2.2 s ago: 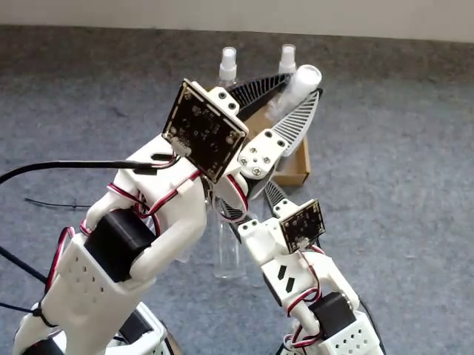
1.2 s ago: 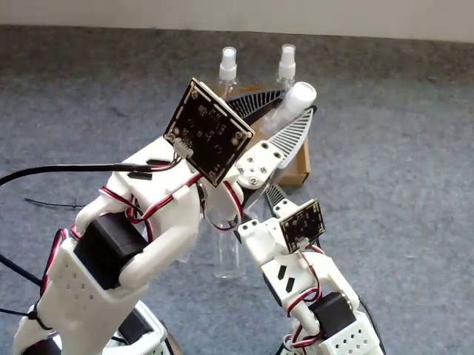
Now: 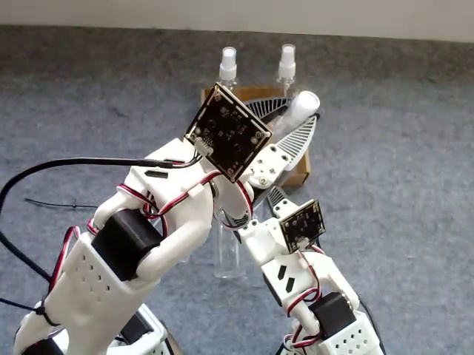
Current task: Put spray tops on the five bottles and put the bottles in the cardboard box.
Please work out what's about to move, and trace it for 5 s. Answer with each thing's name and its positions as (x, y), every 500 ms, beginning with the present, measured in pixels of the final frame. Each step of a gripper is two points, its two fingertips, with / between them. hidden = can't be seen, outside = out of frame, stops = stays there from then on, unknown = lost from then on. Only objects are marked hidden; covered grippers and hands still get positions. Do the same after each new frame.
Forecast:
clear plastic bottle: (250, 203) (249, 202) (249, 201) (249, 199) (251, 196) (253, 194) (253, 194) (261, 173) (244, 129) (234, 122) (227, 125)
white spray top with tube: (292, 121) (262, 146) (250, 163) (248, 165) (251, 165) (254, 166) (254, 166) (264, 145) (245, 98) (234, 92) (226, 98)
left gripper: (293, 99)/(318, 115) (258, 131)/(278, 143) (239, 153)/(258, 164) (232, 155)/(250, 166) (239, 152)/(256, 162) (245, 148)/(263, 158) (184, 129)/(205, 136) (149, 164)/(164, 169) (133, 182)/(145, 184) stops
right gripper: (221, 192)/(259, 173) (220, 192)/(259, 173) (221, 191)/(258, 171) (223, 188)/(260, 169) (226, 185)/(263, 168) (229, 182)/(266, 166) (229, 181)/(266, 166) (237, 159)/(278, 149) (221, 114)/(259, 102) (212, 107)/(246, 95) (207, 111)/(237, 100)

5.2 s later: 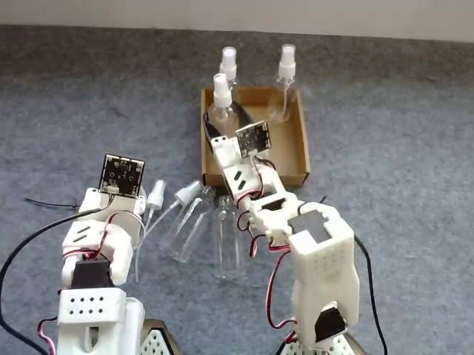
clear plastic bottle: (229, 239) (229, 239) (229, 239) (229, 239) (229, 239) (229, 239) (229, 239) (229, 239) hidden (278, 238) (350, 232)
right gripper: (205, 113)/(233, 102) (206, 113)/(233, 102) (208, 112)/(236, 100) (209, 112)/(239, 98) (209, 111)/(245, 96) (201, 109)/(241, 97) (201, 155)/(236, 143) (217, 234)/(247, 220) (236, 248)/(263, 236) (263, 249)/(288, 240) (339, 239)/(363, 232)

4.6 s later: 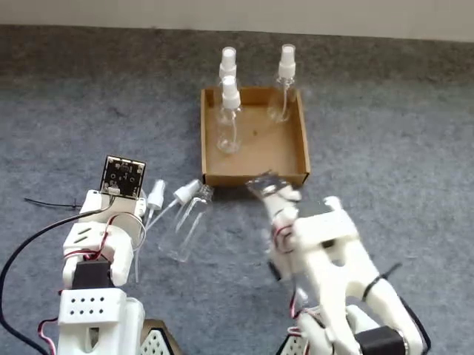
clear plastic bottle: (278, 238) (367, 231) (380, 225) (382, 224) (384, 223) hidden hidden hidden hidden hidden (281, 210)
left gripper: (130, 186)/(142, 189) (130, 186)/(142, 189) (130, 186)/(142, 189) (130, 186)/(142, 189) (130, 186)/(142, 189) (130, 186)/(142, 189) (130, 186)/(142, 189) (130, 186)/(142, 189) (129, 186)/(142, 189) (120, 186)/(141, 190) (111, 185)/(141, 191)
right gripper: (269, 249)/(293, 241) (356, 237)/(381, 230) (367, 232)/(393, 224) (368, 225)/(393, 218) (369, 218)/(394, 211) (370, 210)/(395, 204) (371, 209)/(396, 204) (368, 214)/(394, 209) (358, 219)/(385, 213) (315, 214)/(345, 206) (273, 210)/(306, 200)

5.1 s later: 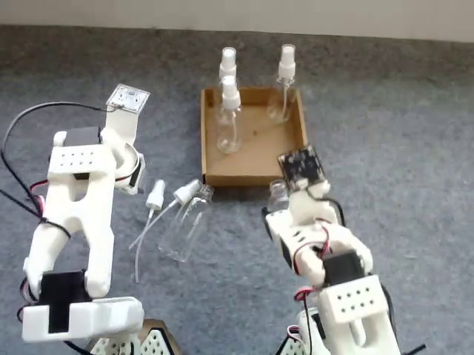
clear plastic bottle: (281, 210) (279, 220) (278, 222) (264, 216) (247, 208) (232, 201) stops
white spray top with tube: (151, 212) (151, 211) (144, 205) (178, 162) (225, 122) (262, 89) (259, 84) (256, 90) (259, 107) (260, 110) (257, 102)
left gripper: (110, 185)/(141, 191) (134, 192)/(160, 198) (143, 190)/(159, 194) (177, 142)/(198, 151) (225, 96)/(254, 110) (262, 59)/(298, 77) (258, 52)/(294, 70) (254, 59)/(289, 76) (257, 82)/(287, 98) (257, 87)/(286, 102) (254, 77)/(284, 92)
right gripper: (264, 209)/(298, 198) (260, 217)/(295, 207) (259, 220)/(295, 209) (242, 213)/(278, 198) (221, 205)/(257, 185) (205, 198)/(240, 173) (205, 195)/(241, 168) stops

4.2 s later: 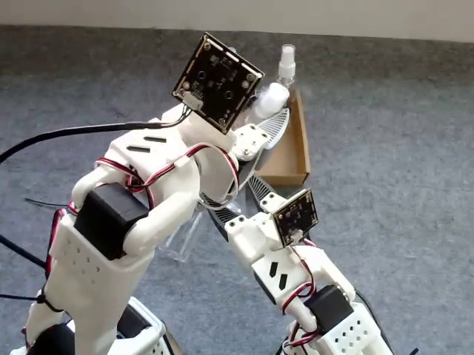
white spray top with tube: (261, 115) (258, 107) (256, 99) (253, 90) (268, 102) (263, 97) (266, 108) (258, 119) (238, 145) (225, 169) (223, 169)
left gripper: (259, 94)/(287, 109) (256, 83)/(285, 98) (253, 72)/(283, 88) (250, 61)/(281, 77) (268, 72)/(301, 91) (261, 65)/(297, 86) (265, 78)/(299, 97) (257, 95)/(285, 110) (230, 128)/(257, 142) (201, 146)/(233, 164) (187, 125)/(224, 145)

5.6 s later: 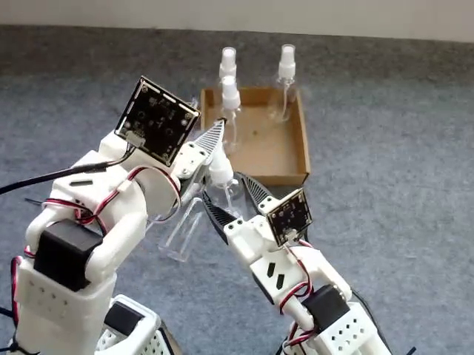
clear plastic bottle: (228, 203) (229, 203) (233, 197) (242, 180) (251, 163) (233, 138) (231, 149) (232, 151) (233, 154) stops
white spray top with tube: (221, 171) (222, 171) (228, 164) (239, 146) (251, 128) (230, 108) (229, 121) (230, 124) (232, 128) (232, 131) (232, 133)
left gripper: (193, 104)/(224, 119) (200, 116)/(229, 132) (193, 129)/(221, 142) (164, 139)/(192, 151) (135, 150)/(162, 159) (113, 189)/(127, 192) (116, 190)/(130, 193) stops
right gripper: (204, 193)/(236, 173) (204, 195)/(236, 174) (208, 189)/(241, 168) (218, 168)/(253, 152) (228, 148)/(265, 136) (212, 124)/(245, 114) (213, 136)/(242, 126) (213, 137)/(243, 127) (214, 138)/(244, 128) (214, 139)/(245, 129) (214, 142)/(245, 130)

